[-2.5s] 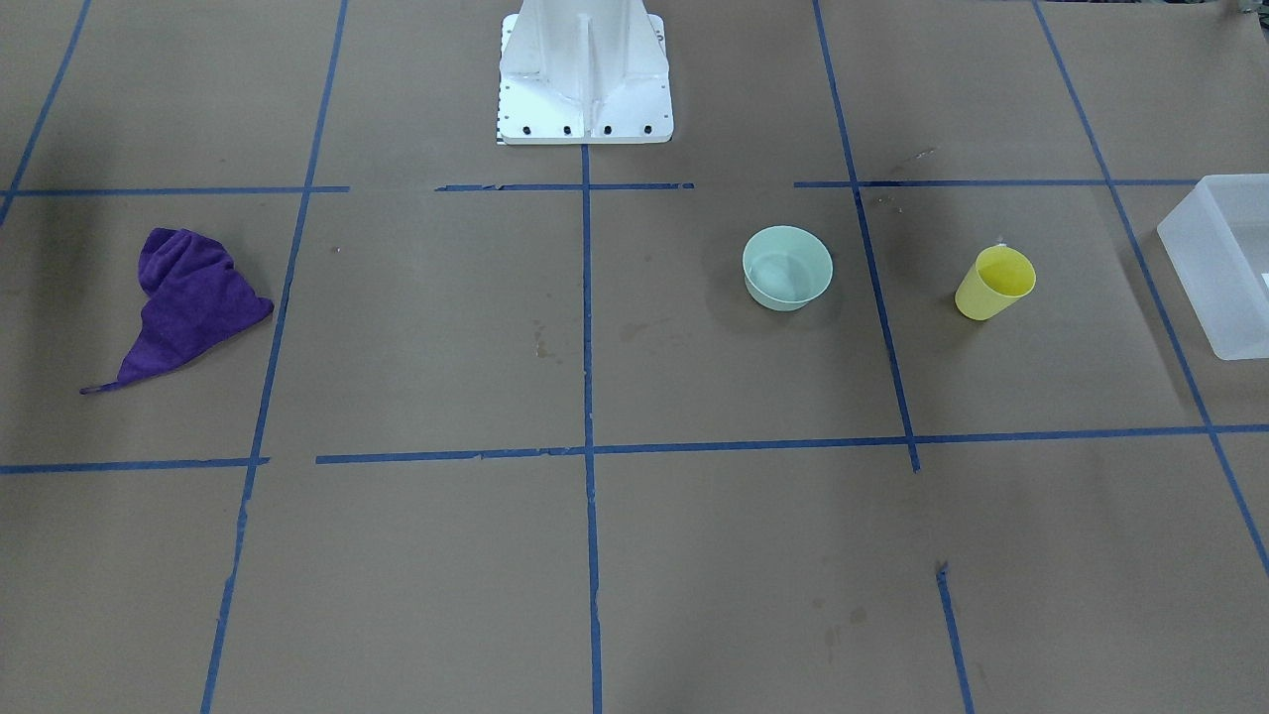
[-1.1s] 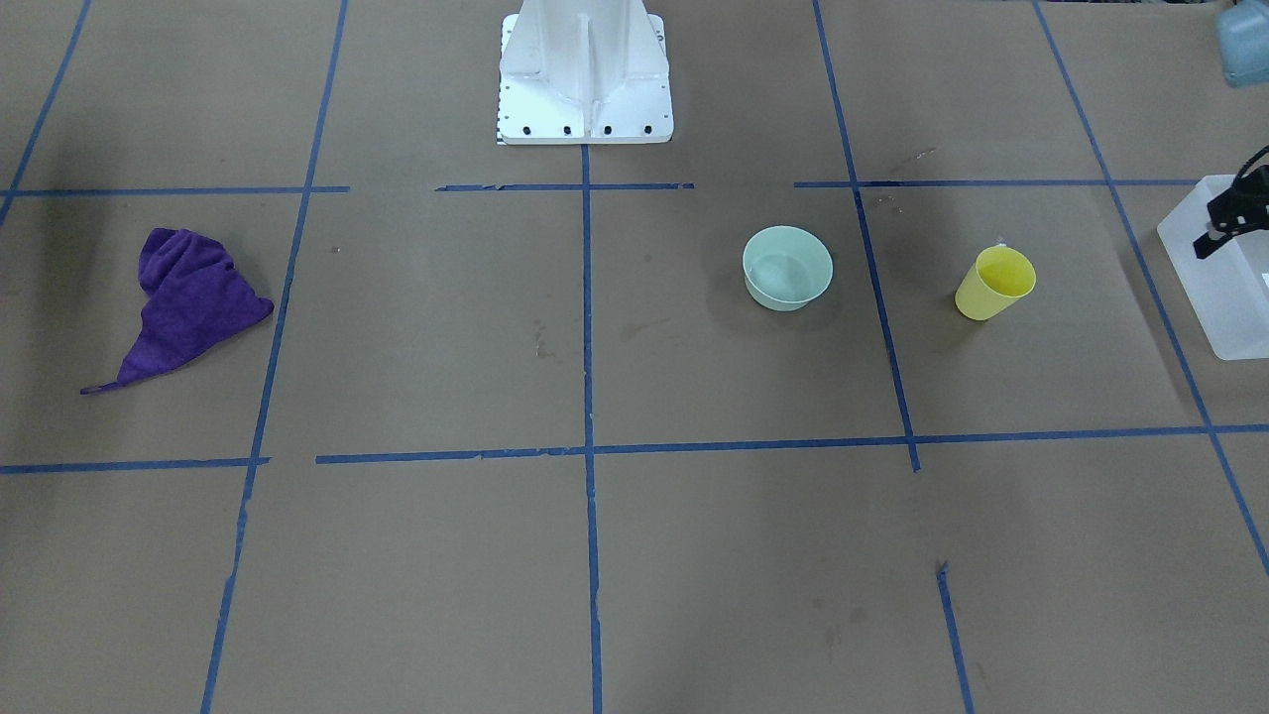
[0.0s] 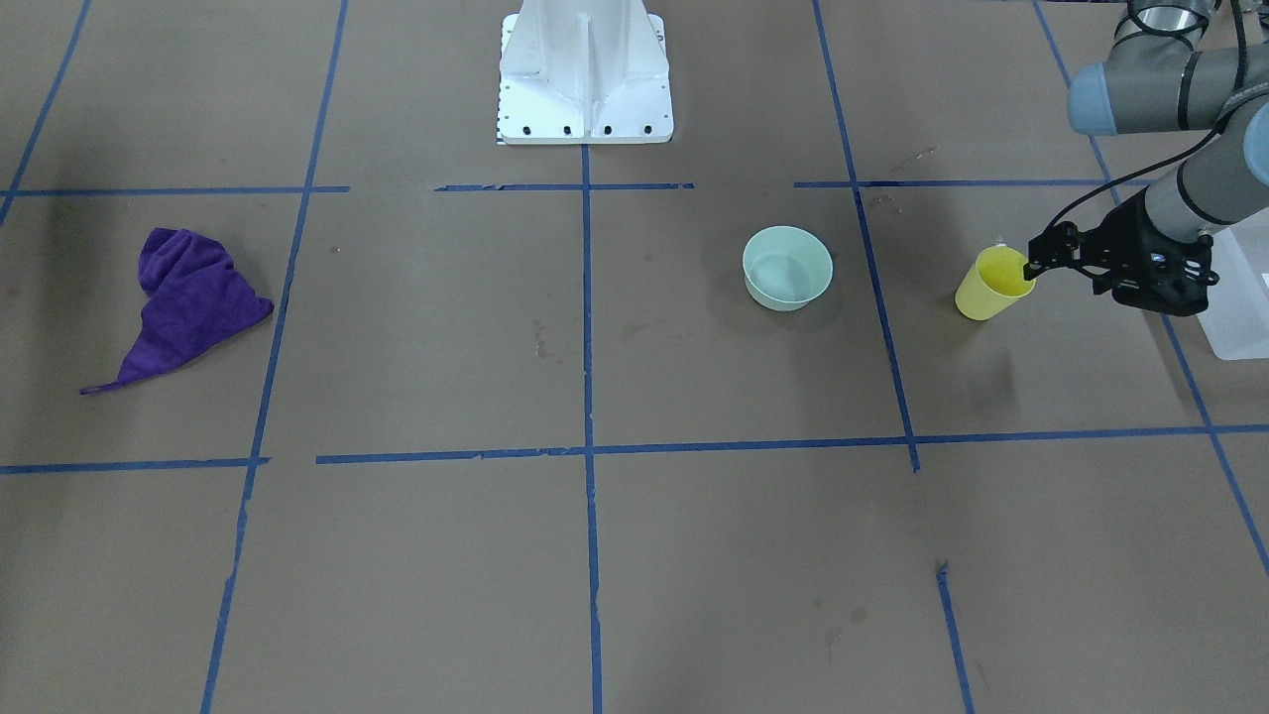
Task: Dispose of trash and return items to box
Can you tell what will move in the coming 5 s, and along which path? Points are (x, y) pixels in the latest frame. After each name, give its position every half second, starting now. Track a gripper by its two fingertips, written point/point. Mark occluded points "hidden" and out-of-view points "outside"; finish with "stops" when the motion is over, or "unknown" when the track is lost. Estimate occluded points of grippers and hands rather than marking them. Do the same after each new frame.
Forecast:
yellow cup: (995, 284) (995, 284) (998, 286) (1003, 286) hidden hidden hidden hidden hidden hidden (1264, 276)
robot's left gripper: (1092, 285)/(1028, 272) (1071, 288)/(1011, 274) (1046, 293)/(1014, 285) (1037, 288)/(1034, 288) (1234, 306)/(1231, 306) outside outside outside outside stops
robot's right gripper: outside outside outside outside outside outside outside outside outside outside (54, 308)/outside

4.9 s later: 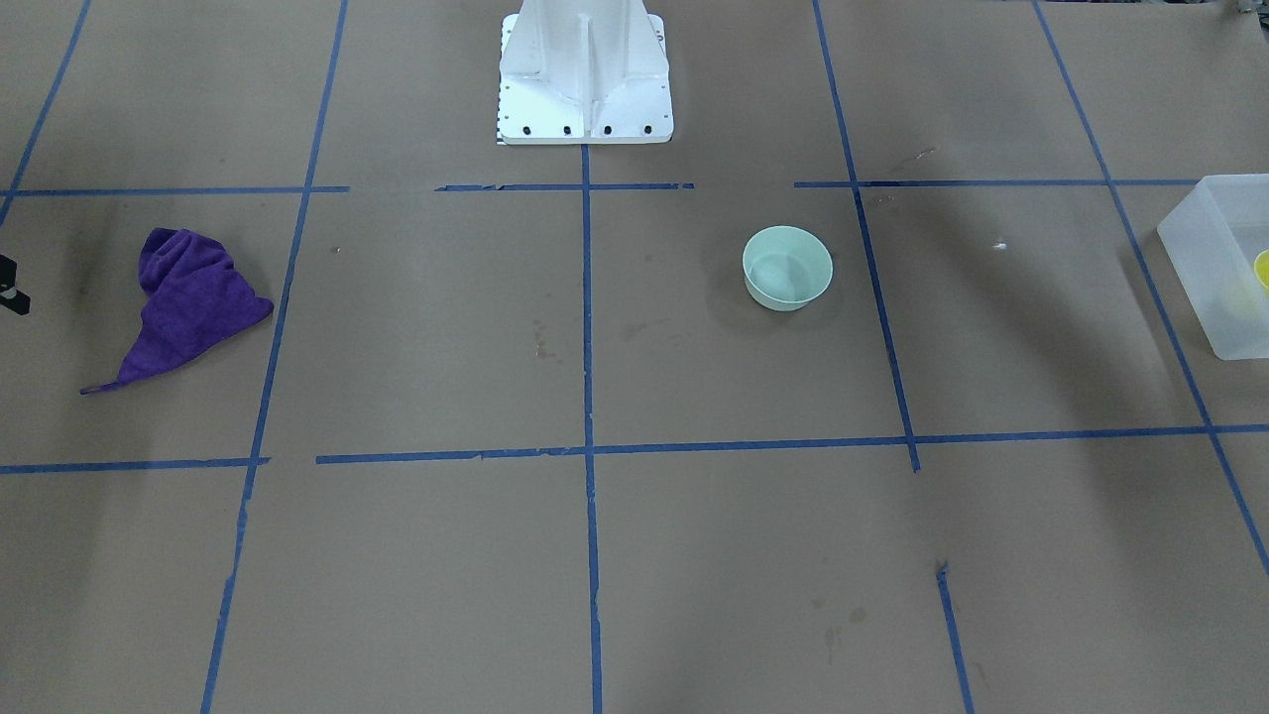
purple cloth: (190, 303) (190, 303) (190, 303) (186, 303) (172, 301) (163, 299) hidden hidden hidden hidden hidden
robot's left gripper: outside outside outside outside (1237, 284)/(1171, 283) (1047, 260)/(985, 265) (914, 274)/(856, 283) (887, 278)/(829, 287) (883, 277)/(825, 287) (865, 272)/(810, 280) (838, 260)/(796, 265)
robot's right gripper: (43, 309)/outside (123, 308)/(50, 322) (210, 305)/(148, 305) (217, 288)/(162, 284) (192, 280)/(187, 280) (101, 286)/(99, 286) outside outside outside outside outside

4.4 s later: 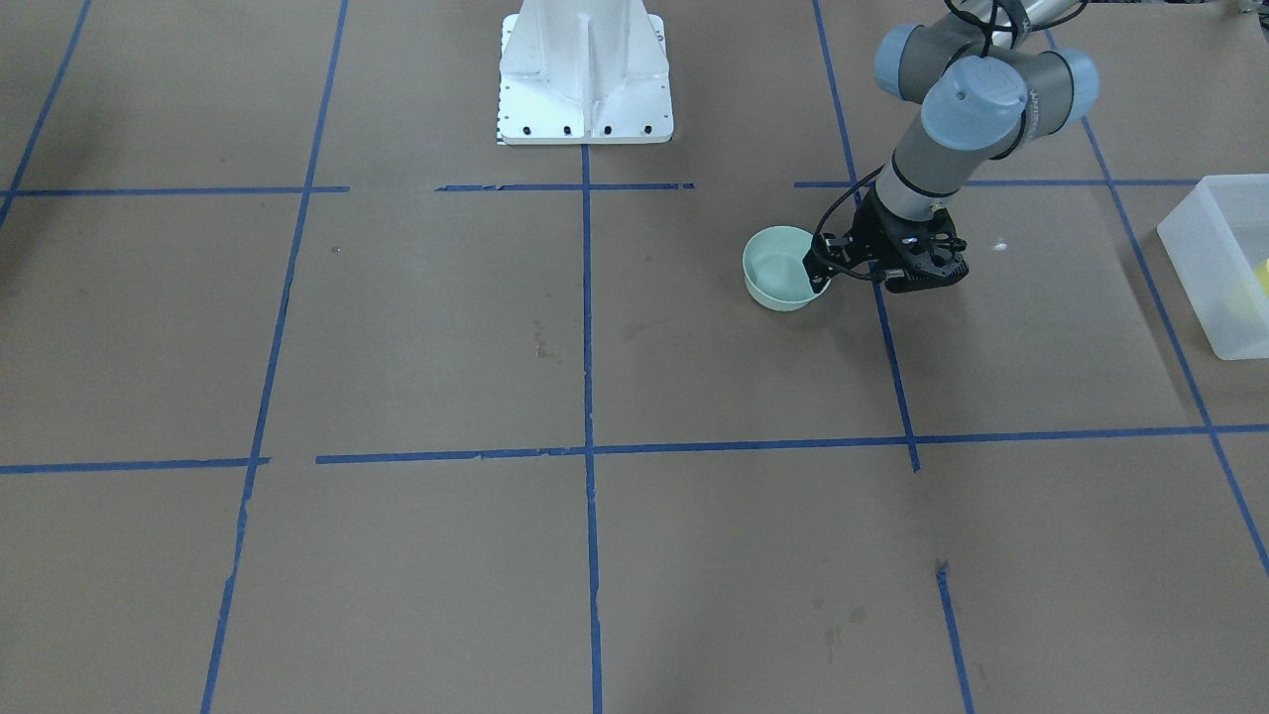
mint green bowl: (787, 268) (787, 268) (784, 266) (779, 264) (850, 275) (947, 291) hidden hidden hidden hidden hidden
robot's left gripper: (874, 276)/(817, 284) (846, 261)/(794, 266) (821, 261)/(807, 262) (815, 259)/(813, 259) (837, 262)/(835, 262) (1029, 300)/(1026, 299) outside outside outside outside outside

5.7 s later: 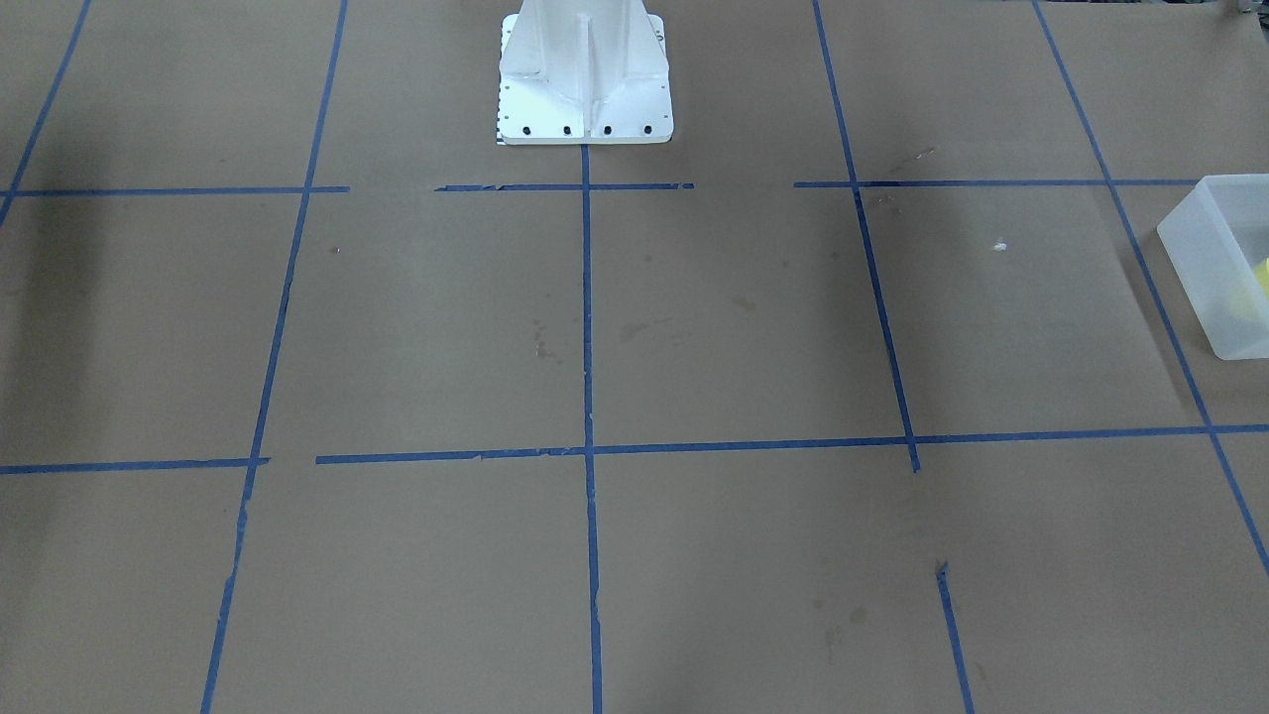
robot's left gripper: outside outside/(1231, 251) (1202, 259)/(1125, 244) (1201, 251)/(1128, 235) outside/(1190, 261) outside/(1213, 267) outside/(1228, 264) stops

